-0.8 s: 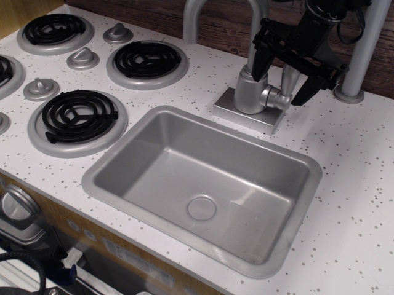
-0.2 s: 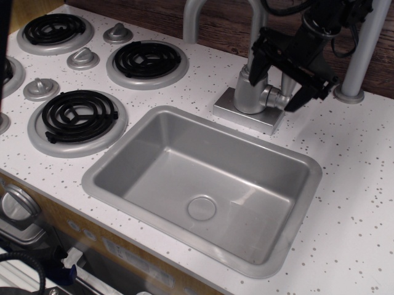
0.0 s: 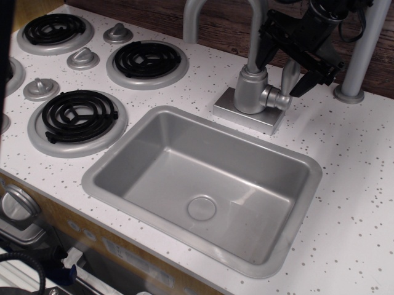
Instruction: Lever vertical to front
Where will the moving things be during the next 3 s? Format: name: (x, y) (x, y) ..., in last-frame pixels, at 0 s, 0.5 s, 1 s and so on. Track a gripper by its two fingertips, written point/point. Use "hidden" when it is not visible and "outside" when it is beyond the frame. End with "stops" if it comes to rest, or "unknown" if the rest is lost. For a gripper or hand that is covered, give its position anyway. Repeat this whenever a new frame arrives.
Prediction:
silver faucet lever: (288, 84) (287, 85) (285, 88) (283, 93) (278, 106) (276, 112) (276, 112)
black robot gripper: (259, 68)/(294, 96) (269, 62)/(300, 88) (271, 72)/(295, 90) (269, 87)/(288, 98) (261, 112)/(281, 122) (253, 122)/(279, 134) (240, 120)/(280, 138)

